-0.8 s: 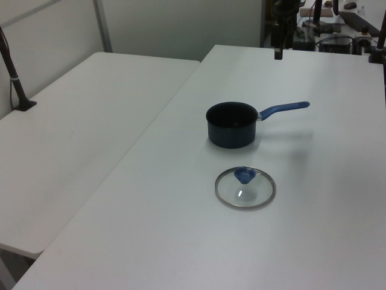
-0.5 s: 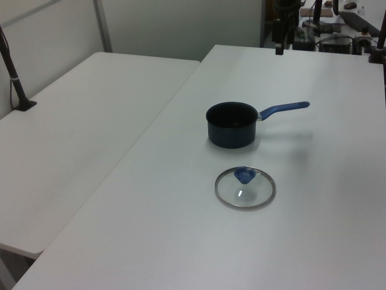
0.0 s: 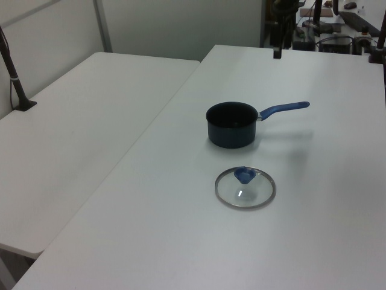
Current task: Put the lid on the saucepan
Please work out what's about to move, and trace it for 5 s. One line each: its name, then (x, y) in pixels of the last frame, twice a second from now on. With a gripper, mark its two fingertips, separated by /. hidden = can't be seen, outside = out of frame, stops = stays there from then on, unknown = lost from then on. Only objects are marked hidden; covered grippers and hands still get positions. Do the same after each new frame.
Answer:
glass lid with blue knob: (245, 187) (245, 187) (245, 187) (245, 187) (246, 187) (247, 177) (246, 141) (243, 109) (238, 105) (236, 110) (234, 111)
gripper: (287, 49)/(277, 60) (265, 94)/(257, 108) (248, 139)/(238, 155) (247, 169)/(239, 189) (243, 175)/(237, 189) (245, 170)/(239, 182) (247, 128)/(240, 138) (249, 91)/(239, 98) (242, 96)/(231, 102) (240, 100)/(229, 106) (238, 102)/(228, 108)

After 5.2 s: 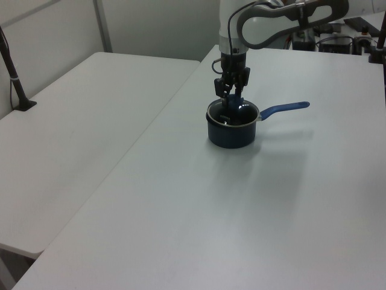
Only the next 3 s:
gripper: (237, 101)/(226, 107) (235, 102)/(224, 108) (235, 104)/(224, 110) (237, 105)/(226, 111) (238, 105)/(227, 111) (240, 106)/(229, 113) (247, 107)/(229, 118)

